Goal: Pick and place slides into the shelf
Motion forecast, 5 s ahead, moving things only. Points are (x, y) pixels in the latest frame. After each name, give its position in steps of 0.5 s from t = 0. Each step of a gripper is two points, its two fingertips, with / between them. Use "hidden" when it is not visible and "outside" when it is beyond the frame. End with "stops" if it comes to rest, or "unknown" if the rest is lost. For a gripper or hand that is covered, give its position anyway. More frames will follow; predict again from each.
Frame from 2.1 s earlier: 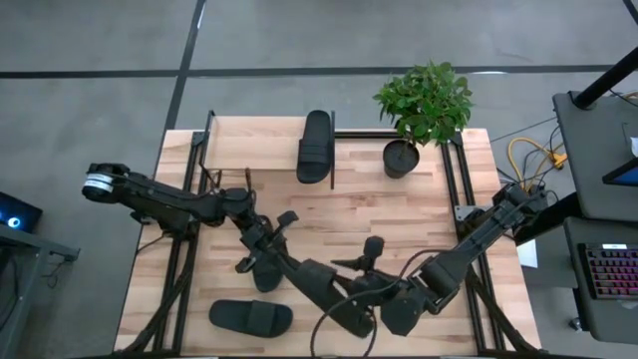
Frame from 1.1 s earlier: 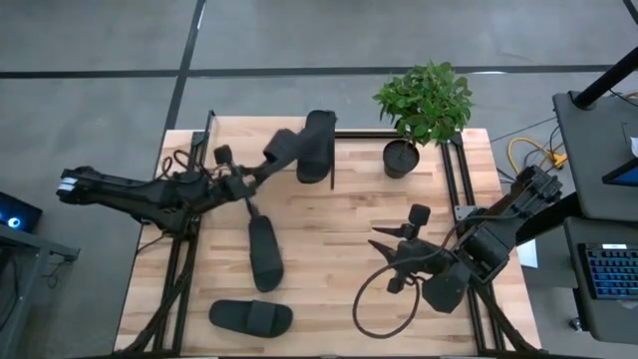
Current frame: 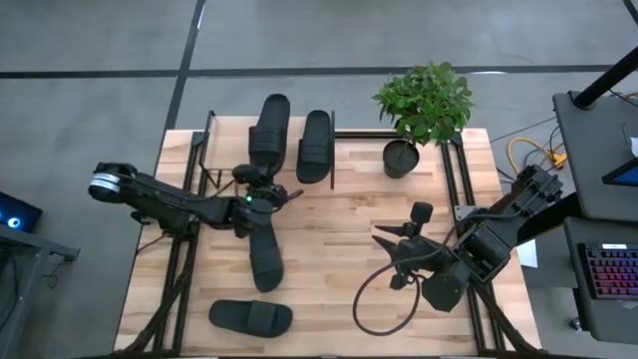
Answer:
black slide sandal: (270, 137) (279, 143) (280, 144) (280, 147) stops
robot's left gripper: (271, 161)/(272, 161) (281, 168)/(282, 169) (283, 169)/(283, 170) (283, 170)/(285, 173) (287, 171)/(290, 178) (289, 169)/(295, 183) (292, 177)/(298, 194) (287, 199)/(289, 223) (272, 204)/(271, 228) (261, 237)/(258, 255) (256, 249)/(254, 266)

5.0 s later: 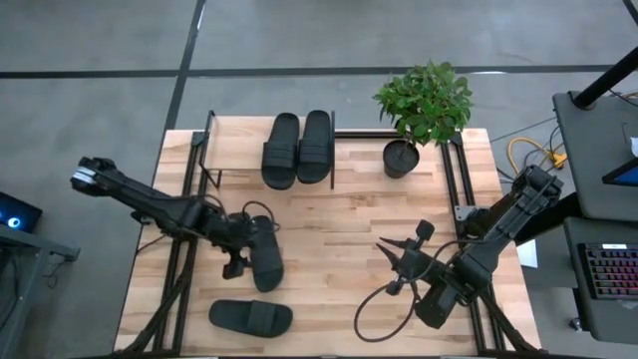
black slide sandal: (265, 253) (265, 253) (265, 253) (262, 253) (263, 248) (275, 224) (281, 231) (292, 232) (298, 234) (303, 236) (305, 227)
robot's left gripper: (256, 249)/(254, 266) (256, 246)/(254, 262) (259, 254)/(256, 270) (260, 261)/(259, 266) (261, 261)/(261, 261) (275, 238)/(275, 238) (281, 242)/(281, 242) (291, 243)/(291, 243) (299, 249)/(299, 249) (298, 249)/(298, 249) (295, 240)/(289, 251)
robot's right gripper: (377, 242)/(379, 238) (377, 242)/(379, 238) (377, 242)/(379, 238) (377, 242)/(379, 238) (377, 242)/(379, 238) (366, 254)/(367, 250) (347, 266)/(344, 258) (337, 259)/(332, 252) (327, 255)/(322, 250) (323, 250)/(323, 249) (326, 245)/(326, 244)

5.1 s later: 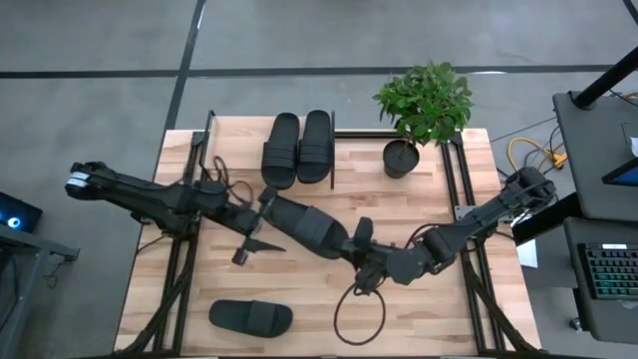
black slide sandal: (305, 225) (315, 225) (322, 225) (320, 229) (318, 226) (318, 218) (306, 181) (282, 151) (255, 137) (229, 123) (221, 128)
robot's left gripper: (291, 236)/(284, 250) (264, 207)/(262, 224) (274, 204)/(273, 220) (281, 205)/(281, 221) (285, 210)/(284, 224) (285, 212)/(285, 215) (275, 193)/(276, 196) (254, 166)/(256, 169) (240, 160)/(242, 162) (206, 139)/(209, 141) (210, 154)/(212, 155)
robot's right gripper: (330, 244)/(330, 243) (349, 231)/(350, 230) (352, 242)/(352, 241) (352, 246)/(352, 244) (350, 240)/(350, 239) (350, 240)/(350, 237) (355, 214)/(359, 204) (359, 207)/(363, 199) (360, 206)/(362, 201) (359, 202)/(361, 197) (358, 201)/(361, 195)

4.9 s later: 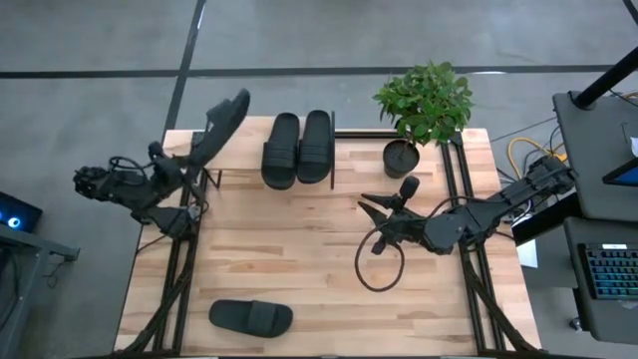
black slide sandal: (220, 129) (223, 127) (249, 142) (274, 158) (293, 169) (305, 171) (312, 173) (312, 177) (308, 185) (304, 192) (300, 200)
robot's left gripper: (209, 154)/(211, 156) (217, 152)/(220, 154) (236, 162)/(238, 164) (256, 174)/(257, 175) (273, 183)/(274, 185) (285, 184)/(286, 186) (291, 187)/(292, 189) (292, 187)/(293, 189) (276, 182)/(282, 199) (267, 220)/(272, 236) (263, 227)/(272, 240)
robot's right gripper: (358, 200)/(361, 195) (358, 202)/(360, 198) (357, 204)/(358, 200) (341, 185)/(342, 176) (337, 173)/(338, 161) (341, 172)/(342, 160) (346, 161)/(347, 149) (342, 162)/(342, 157) (338, 162)/(338, 160) (326, 174)/(326, 172) (317, 187)/(317, 185)

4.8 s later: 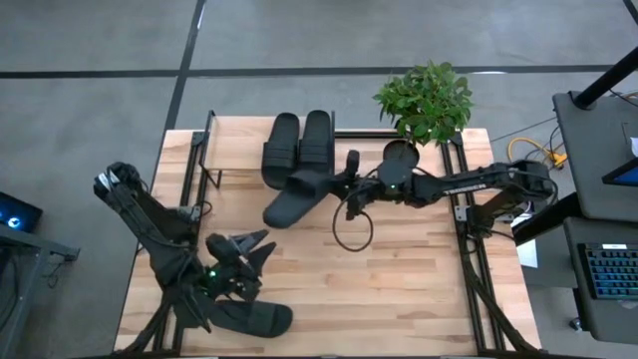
black slide sandal: (301, 196) (299, 202) (300, 205) (300, 207) (298, 203) (298, 203) (299, 204) (299, 204) (299, 197) (288, 178) (270, 152)
robot's left gripper: (265, 231)/(273, 242) (261, 224)/(270, 237) (271, 236)/(279, 250) (268, 243)/(270, 267) (260, 215)/(262, 236) (269, 221)/(269, 239) (277, 219)/(278, 237) (283, 214)/(283, 231) (285, 211)/(286, 214) (274, 198)/(274, 200) (260, 177)/(261, 179)
robot's right gripper: (319, 184)/(319, 182) (318, 188)/(318, 186) (318, 190)/(318, 188) (318, 192)/(318, 190) (318, 190)/(318, 188) (319, 191)/(319, 189) (319, 191)/(319, 189) (319, 191)/(319, 189) (318, 190)/(318, 188) (320, 180)/(322, 168) (328, 168)/(331, 157)

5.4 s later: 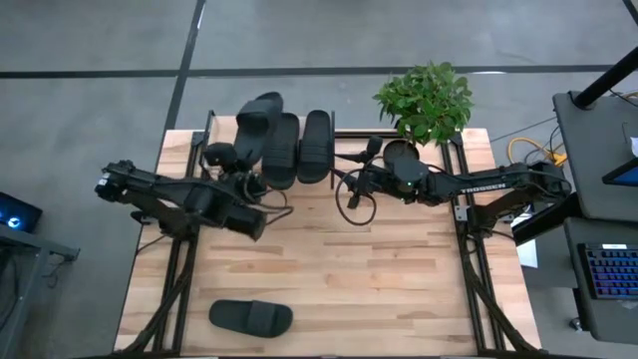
black slide sandal: (255, 131) (233, 141) (220, 145) (216, 147) (216, 150) (216, 153) stops
robot's left gripper: (251, 150)/(252, 152) (230, 157)/(231, 159) (225, 160)/(225, 162) (220, 162)/(220, 164) (218, 169)/(219, 175) (219, 176)/(220, 184) (223, 172)/(225, 191) (227, 170)/(229, 189) (223, 154)/(226, 172) (223, 138)/(225, 156) (225, 138)/(225, 153)

